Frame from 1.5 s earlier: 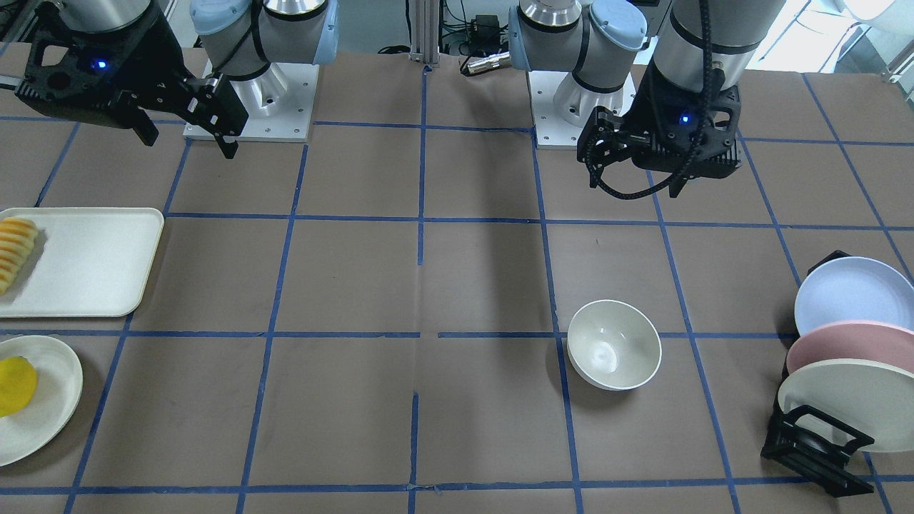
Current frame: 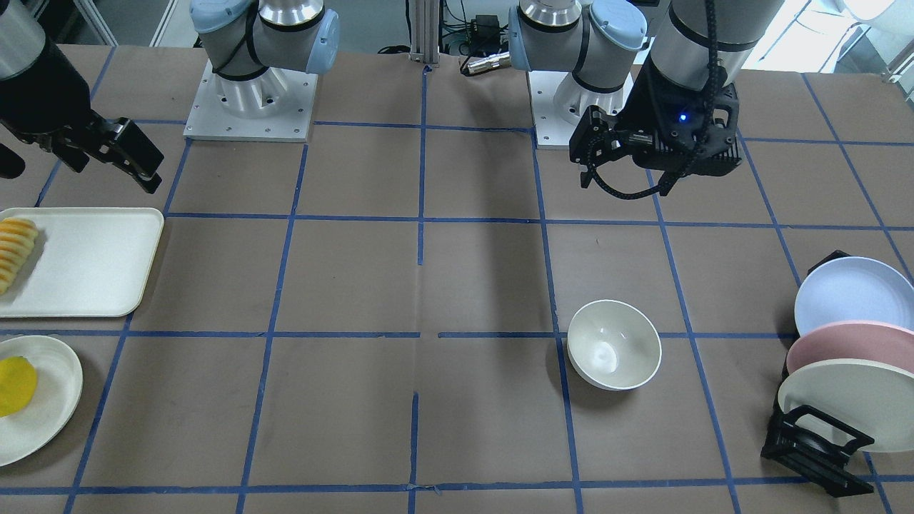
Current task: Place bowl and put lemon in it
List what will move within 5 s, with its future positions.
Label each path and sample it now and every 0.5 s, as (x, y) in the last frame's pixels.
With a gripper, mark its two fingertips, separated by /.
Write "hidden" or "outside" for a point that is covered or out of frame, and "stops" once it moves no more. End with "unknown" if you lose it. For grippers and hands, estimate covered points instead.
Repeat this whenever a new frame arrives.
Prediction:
white bowl: (614, 344) (614, 344) (614, 344) (614, 344) (614, 344) (614, 344) (614, 345) (613, 346) (613, 348) (543, 339) (454, 327)
yellow lemon: (11, 385) (11, 385) (11, 385) (11, 385) (11, 385) (11, 385) (11, 385) (11, 385) (11, 385) (20, 380) (31, 373)
robot's left gripper: (657, 191)/(586, 183) (657, 188)/(587, 183) (660, 191)/(590, 185) (661, 232)/(594, 227) (678, 320)/(623, 321) (673, 348)/(623, 349) (648, 353)/(638, 353) (646, 352)/(646, 352) (647, 352)/(647, 352) (600, 344)/(600, 344) (494, 331)/(494, 331)
robot's right gripper: (156, 185)/(89, 165) (134, 207)/(68, 188) (53, 247)/outside outside outside outside (12, 380)/outside (25, 383)/outside (24, 386)/outside (13, 385)/outside (42, 367)/outside

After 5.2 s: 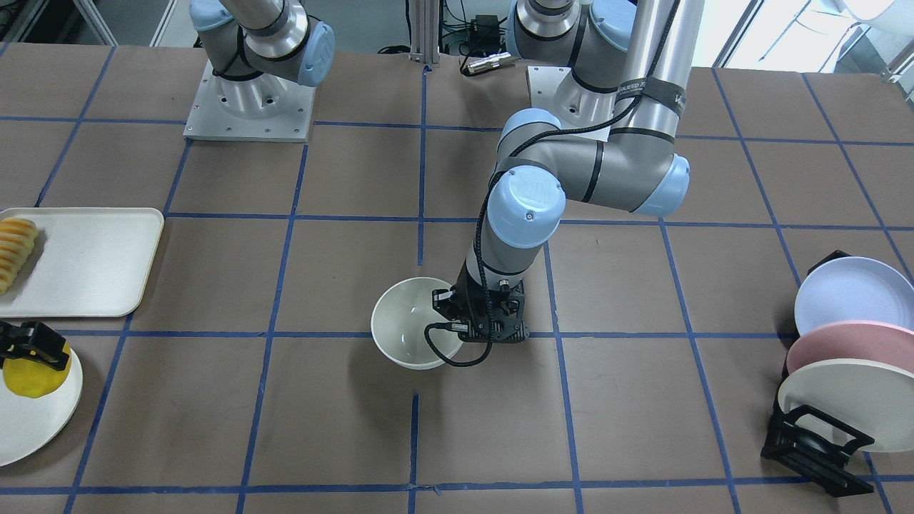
yellow lemon: (36, 370) (115, 353) (193, 337) (268, 321) (336, 310) (379, 317) (414, 324) stops
robot's left gripper: (467, 327)/(467, 327) (458, 324)/(458, 324) (472, 326)/(453, 326) (508, 267)/(450, 264) (546, 188)/(480, 184) (606, 179)/(539, 176) (654, 180)/(587, 177) stops
robot's right gripper: (60, 361)/(13, 360) (114, 349)/(66, 347) (215, 331)/(167, 328) (311, 309)/(265, 304) (363, 302)/(318, 298) (413, 314)/(371, 310) (432, 320)/(392, 317) (437, 320)/(399, 318) (436, 323)/(399, 321) (436, 323)/(397, 321) (439, 321)/(386, 317)

